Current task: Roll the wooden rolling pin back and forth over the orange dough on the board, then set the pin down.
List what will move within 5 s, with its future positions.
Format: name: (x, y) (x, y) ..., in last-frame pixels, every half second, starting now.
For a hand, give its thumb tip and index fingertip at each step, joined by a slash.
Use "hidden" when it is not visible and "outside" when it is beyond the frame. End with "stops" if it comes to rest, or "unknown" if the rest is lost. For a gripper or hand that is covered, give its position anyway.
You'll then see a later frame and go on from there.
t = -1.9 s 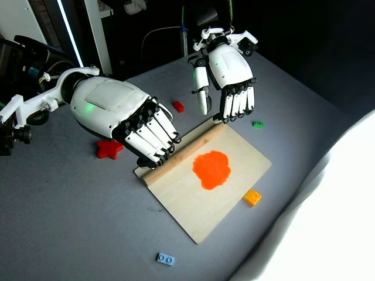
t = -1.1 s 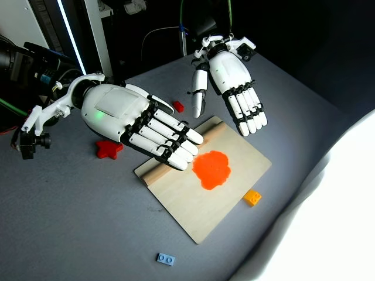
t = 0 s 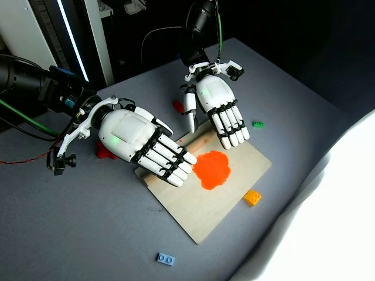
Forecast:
wooden rolling pin: (185, 153) (185, 153) (185, 153) (185, 153) (186, 155) (189, 158) (191, 161) (192, 164) (194, 167) (196, 170) (198, 172)
left robot hand: (172, 134)/(196, 162) (180, 139)/(204, 166) (180, 143)/(203, 170) (179, 147)/(202, 174) (180, 150)/(202, 176) (182, 153)/(204, 179) (186, 154)/(208, 180) (189, 156)/(211, 183) (191, 159)/(213, 186) (194, 163)/(215, 190) (195, 165)/(216, 193)
right robot hand: (193, 133)/(227, 149) (190, 136)/(224, 153) (190, 139)/(224, 155) (192, 140)/(225, 156) (194, 142)/(227, 158) (196, 144)/(230, 159) (200, 146)/(234, 162) (201, 150)/(235, 165) (202, 152)/(237, 168) (203, 154)/(239, 170) (205, 156)/(241, 171)

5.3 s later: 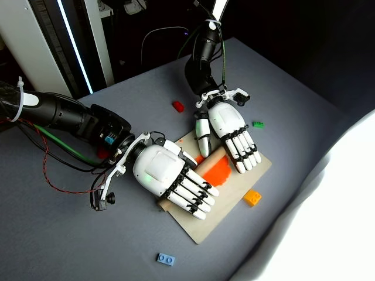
wooden rolling pin: (199, 173) (202, 177) (203, 178) (205, 180) (207, 183) (210, 185) (212, 188) (216, 191) stops
left robot hand: (197, 166)/(219, 194) (199, 166)/(220, 196) (201, 167)/(224, 197) (203, 172)/(225, 202) (204, 176)/(226, 206) (205, 180)/(227, 211) (208, 182)/(230, 215) stops
right robot hand: (206, 157)/(243, 173) (209, 160)/(246, 176) (209, 161)/(246, 177) (211, 163)/(248, 180) (213, 165)/(250, 183) (215, 168)/(253, 187) (217, 170)/(254, 188) (219, 172)/(257, 190) stops

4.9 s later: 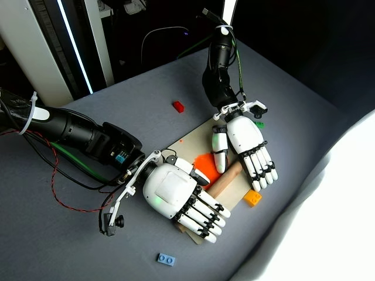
wooden rolling pin: (216, 191) (215, 190) (213, 188) (210, 185) (207, 184) (205, 182) (202, 181) (200, 179) (198, 178) (196, 176) (193, 174)
left robot hand: (209, 182)/(230, 215) (208, 181)/(228, 214) (204, 179)/(224, 211) (200, 178)/(220, 209) (197, 176)/(216, 207) (194, 174)/(212, 205) (191, 172)/(209, 202) (188, 170)/(206, 199) (185, 168)/(203, 197) (182, 167)/(199, 197) (178, 165)/(196, 195)
right robot hand: (221, 173)/(257, 191) (221, 171)/(256, 190) (220, 167)/(253, 186) (221, 162)/(253, 181) (218, 160)/(250, 179) (215, 159)/(247, 178) (211, 158)/(244, 177) (208, 154)/(240, 173) (205, 151)/(237, 170) (203, 148)/(235, 168) (202, 145)/(233, 165)

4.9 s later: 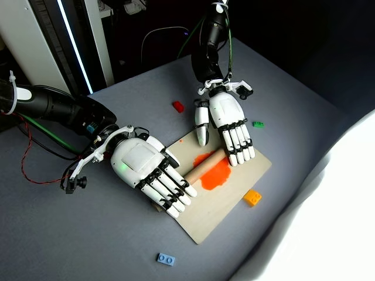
wooden rolling pin: (194, 174) (191, 173) (189, 171) (186, 169) (184, 167) (182, 165) (180, 163) stops
left robot hand: (179, 166)/(196, 195) (177, 165)/(194, 194) (175, 164)/(191, 193) (173, 163)/(189, 193) (172, 163)/(188, 193) (171, 162)/(186, 192) (171, 162)/(186, 191) (171, 163)/(186, 193) (176, 161)/(193, 193) (186, 164)/(205, 201) (193, 175)/(209, 220)
right robot hand: (203, 146)/(234, 166) (200, 143)/(230, 164) (198, 141)/(227, 162) (196, 139)/(224, 160) (195, 137)/(223, 159) (194, 135)/(221, 157) (193, 134)/(220, 156) (193, 135)/(221, 157) (199, 135)/(227, 157) (208, 128)/(242, 151) (203, 114)/(235, 140)

